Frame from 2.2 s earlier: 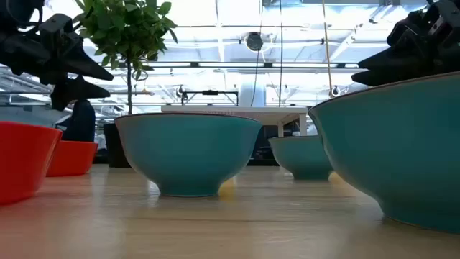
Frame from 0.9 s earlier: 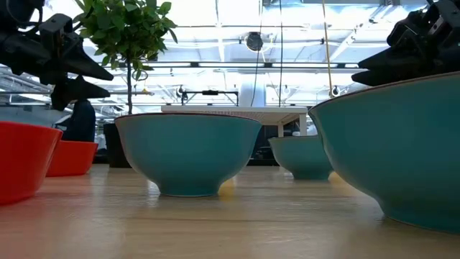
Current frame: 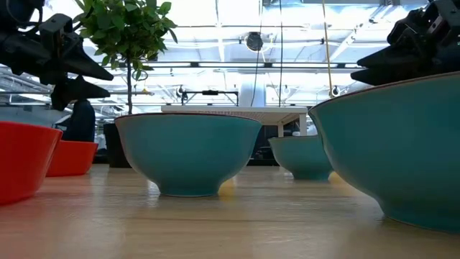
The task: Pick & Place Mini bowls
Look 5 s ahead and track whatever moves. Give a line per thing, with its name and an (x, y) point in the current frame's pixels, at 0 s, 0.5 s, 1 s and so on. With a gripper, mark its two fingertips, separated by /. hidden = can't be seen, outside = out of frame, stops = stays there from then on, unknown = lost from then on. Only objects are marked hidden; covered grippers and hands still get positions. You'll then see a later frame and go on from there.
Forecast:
teal ceramic bowl: (311, 156) (311, 156) (311, 156) (311, 156) (311, 156) (311, 156) (312, 156) (313, 154) (312, 140) (300, 71) (281, 88)
robot's right gripper: (358, 64)/(353, 75) (356, 51)/(351, 62) (354, 28)/(348, 42) (352, 13)/(346, 28) (342, 45)/(339, 57) (349, 68)/(338, 80) (345, 112)/(325, 114) (340, 157)/(321, 150) (332, 154)/(331, 153) (300, 73)/(300, 73) (274, 88)/(274, 88)

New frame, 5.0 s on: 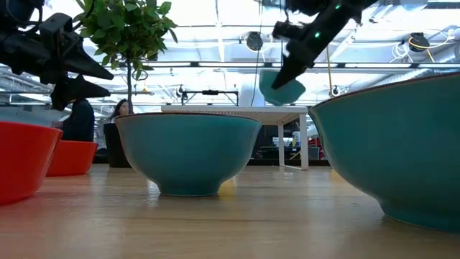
teal ceramic bowl: (281, 88) (277, 98) (272, 91) (269, 95) (267, 98) (266, 101) stops
robot's right gripper: (274, 88)/(274, 88) (269, 103)/(269, 103) (260, 87)/(260, 87) (258, 105)/(258, 104) (260, 107)/(262, 106) (263, 104)/(268, 101) (265, 71)/(271, 71) (291, 46)/(286, 54) (317, 37)/(301, 56) (396, 79)/(356, 101) (393, 145)/(361, 157)

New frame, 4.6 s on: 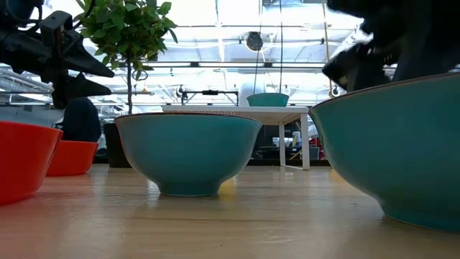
teal ceramic bowl: (420, 150) (420, 150) (341, 59) (281, 38) (267, 69) (270, 86) (269, 86) (267, 90) (267, 94) stops
robot's right gripper: (389, 108)/(352, 122) (390, 154)/(366, 162) (331, 90)/(331, 91) (271, 58)/(271, 58) (274, 71)/(275, 71) (280, 88)/(281, 88) (278, 86)/(278, 86) (277, 91)/(277, 91) (277, 90)/(278, 91) (273, 87)/(277, 89) (265, 38)/(267, 44)

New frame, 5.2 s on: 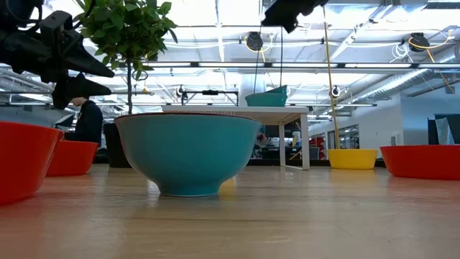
teal ceramic bowl: (188, 152) (188, 152) (188, 152) (188, 152) (202, 148) (221, 87) (247, 23) (269, 64) (271, 82) (270, 84) (268, 87)
robot's right gripper: (265, 15)/(262, 23) (259, 30)/(248, 40) (314, 37)/(274, 53) (234, 103)/(211, 101) (243, 150)/(231, 143) (231, 55)/(231, 55) (248, 6)/(248, 6) (259, 62)/(259, 62) (258, 74)/(259, 74) (259, 75)/(259, 75) (259, 82)/(259, 82)

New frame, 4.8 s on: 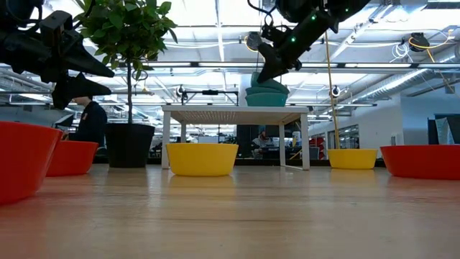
red plastic bowl: (60, 158) (60, 158) (60, 158) (60, 158) (60, 158) (60, 158) (60, 158) (62, 148) (64, 131) (78, 115) (138, 101)
robot's left gripper: (113, 91)/(114, 75) (113, 91)/(114, 75) (113, 91)/(114, 75) (116, 85)/(116, 68) (121, 60)/(119, 39) (120, 15)/outside (93, 77)/(84, 52) (56, 151)/(59, 152) (39, 173)/(39, 174) (81, 91)/(81, 91) (183, 52)/(183, 52)
robot's right gripper: (259, 80)/(260, 80) (256, 80)/(258, 80) (253, 55)/(259, 57) outside outside outside outside outside outside outside outside

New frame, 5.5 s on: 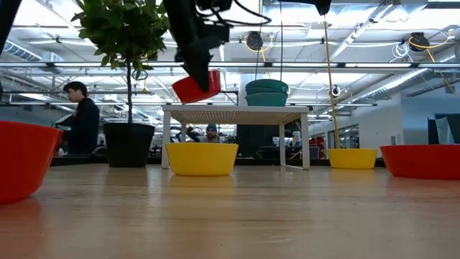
red plastic bowl: (198, 87) (199, 93) (200, 98) (201, 103) stops
red plastic bowl: (11, 162) (11, 162) (11, 162) (11, 162) (11, 162) (12, 162) (18, 161) (25, 159) (79, 95) (167, 39) (221, 53)
robot's left gripper: (208, 93)/(208, 93) (205, 110)/(206, 110) (213, 105)/(215, 107) (210, 88)/(215, 93) (220, 33)/(225, 23) outside outside outside outside outside (227, 43)/(228, 43)
robot's right gripper: outside outside outside outside/(278, 0) outside/(278, 0) outside outside outside outside outside outside

